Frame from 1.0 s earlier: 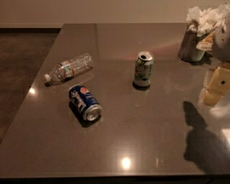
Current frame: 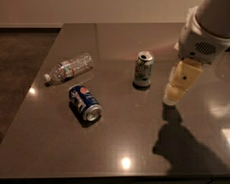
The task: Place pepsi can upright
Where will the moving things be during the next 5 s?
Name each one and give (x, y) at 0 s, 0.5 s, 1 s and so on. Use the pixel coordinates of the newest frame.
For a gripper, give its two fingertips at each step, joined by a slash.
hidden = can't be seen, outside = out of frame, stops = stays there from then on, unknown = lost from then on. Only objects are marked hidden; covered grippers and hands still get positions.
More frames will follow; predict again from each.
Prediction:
blue pepsi can: (85, 103) (85, 103) (85, 103) (85, 103) (85, 103) (85, 103) (85, 103) (85, 103) (85, 103) (83, 104) (78, 106)
robot gripper: (168, 103)/(175, 47) (135, 99)/(153, 47) (107, 99)/(137, 51) (86, 102)/(126, 57) (81, 102)/(123, 60) (77, 103)/(121, 63) (67, 104)/(116, 71) (60, 106)/(111, 78) (56, 107)/(108, 84) (62, 110)/(95, 92) (64, 111)/(87, 96)

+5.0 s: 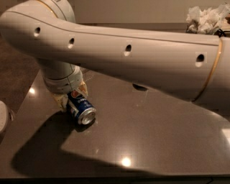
blue pepsi can: (78, 106) (77, 103) (77, 97) (82, 87) (86, 76) (89, 68) (87, 68) (85, 73) (87, 82) (90, 87) (94, 91)
robot gripper: (64, 111)/(87, 96) (62, 108)/(84, 92) (62, 102)/(83, 86) (66, 89)/(84, 75) (69, 76)/(85, 65) (72, 66)/(86, 57) (71, 65)/(84, 57) (70, 69)/(83, 60) (72, 79)/(86, 67) (77, 89)/(92, 71) (82, 96)/(96, 73)

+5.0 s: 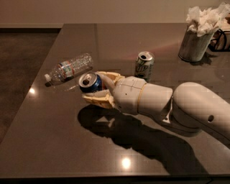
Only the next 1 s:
blue pepsi can: (94, 91) (98, 89) (103, 87)
robot gripper: (82, 96)/(96, 73) (86, 95)/(101, 73) (90, 91)/(107, 71)

